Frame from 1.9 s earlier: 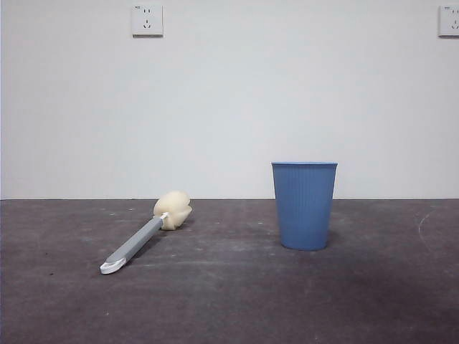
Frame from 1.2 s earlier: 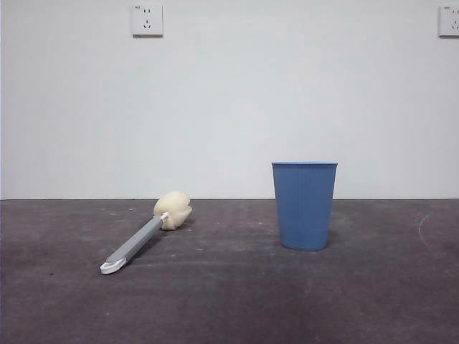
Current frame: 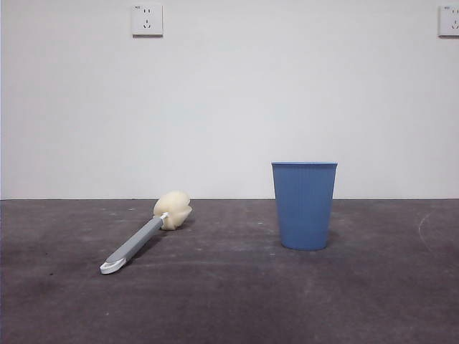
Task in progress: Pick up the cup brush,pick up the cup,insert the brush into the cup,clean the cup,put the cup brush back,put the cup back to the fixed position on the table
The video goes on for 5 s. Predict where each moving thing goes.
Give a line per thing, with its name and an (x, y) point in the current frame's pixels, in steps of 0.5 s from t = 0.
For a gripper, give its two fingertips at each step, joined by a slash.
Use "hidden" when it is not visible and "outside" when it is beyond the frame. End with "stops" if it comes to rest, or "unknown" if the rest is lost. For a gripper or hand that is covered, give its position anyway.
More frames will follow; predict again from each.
sponge cup brush with grey handle: (149, 230) (149, 230) (149, 230) (149, 230) (149, 230) (156, 229) (152, 177) (124, 126) (104, 92) (99, 87) (99, 87)
left gripper: outside (50, 103)/(106, 72) (92, 213)/(159, 213) (90, 249)/(161, 253) (108, 256)/(133, 262) (111, 255)/(127, 261) (106, 196)/(122, 201) (61, 140)/(72, 145) (27, 102)/(36, 107) (16, 97)/(25, 102) (17, 97)/(26, 102)
right gripper: outside outside outside outside outside outside outside outside (332, 161)/(387, 194) (290, 215)/(343, 230) (277, 221)/(328, 229)

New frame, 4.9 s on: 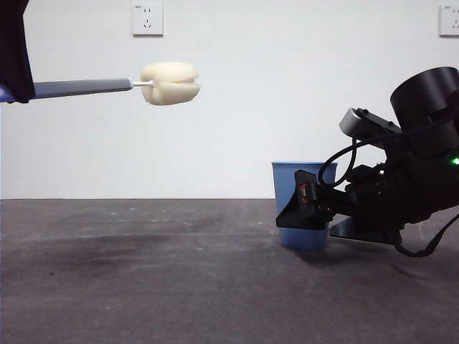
sponge cup brush with grey handle: (99, 87) (99, 87) (103, 93) (116, 114) (143, 135) (193, 145) (172, 144) (140, 133) (180, 145) (159, 148) (129, 132)
blue ribbed plastic cup: (304, 205) (309, 199) (317, 174) (341, 156) (349, 148) (326, 157) (309, 163) (306, 163) (307, 162) (305, 159) (301, 143)
left gripper: (17, 97)/(26, 102) (17, 98)/(26, 102) (5, 102)/(12, 108) (1, 121)/(7, 127) (22, 141)/(27, 148) (90, 138)/(98, 146) (68, 127)/(75, 136) (15, 110)/(21, 120) (74, 130)/(83, 139) (50, 141)/(56, 149) (29, 131)/(37, 138)
right gripper: (277, 223)/(329, 231) (279, 213)/(322, 220) (295, 198)/(338, 193) (341, 192)/(367, 176) (369, 189)/(368, 163) (356, 197)/(340, 163) (341, 203)/(323, 165) (338, 204)/(321, 165) (339, 203)/(322, 165) (332, 202)/(325, 167) (310, 186)/(331, 155)

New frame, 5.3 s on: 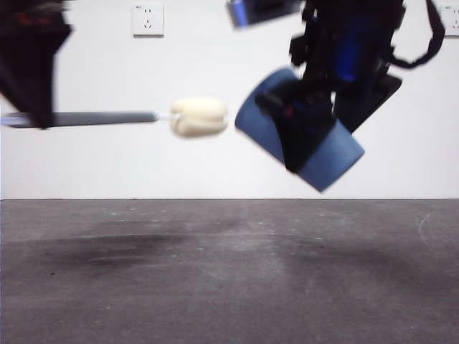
sponge cup brush with grey handle: (118, 118) (124, 171) (133, 210) (141, 233) stops
blue ribbed plastic cup: (297, 129) (294, 30) (303, 0) (310, 0) (311, 32) (305, 120) (299, 188) (306, 201) (307, 205) stops
left gripper: (36, 122)/(45, 128) (66, 195)/(82, 202) (85, 239)/(103, 244) (92, 261)/(130, 260) (87, 217)/(152, 198) (58, 121)/(118, 79) (29, 70)/(85, 14) (28, 71)/(85, 14) (24, 75)/(81, 19) (16, 81)/(71, 28) (20, 80)/(68, 24)
right gripper: (292, 171)/(336, 142) outside outside outside outside (275, 150)/(332, 150) (276, 211)/(322, 208) (281, 221)/(327, 219) (281, 234)/(333, 232) (321, 199)/(387, 214) outside

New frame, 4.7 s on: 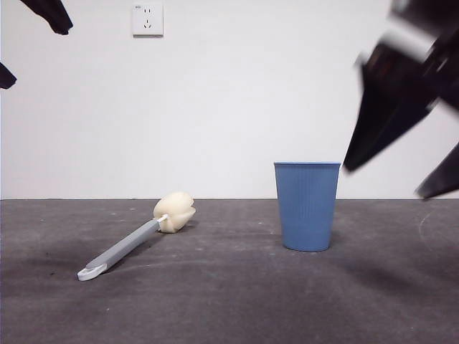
left gripper: (14, 83)/(67, 32) (25, 77)/(68, 18) (43, 55)/(85, 3) (47, 49)/(90, 0) outside outside outside outside outside outside outside

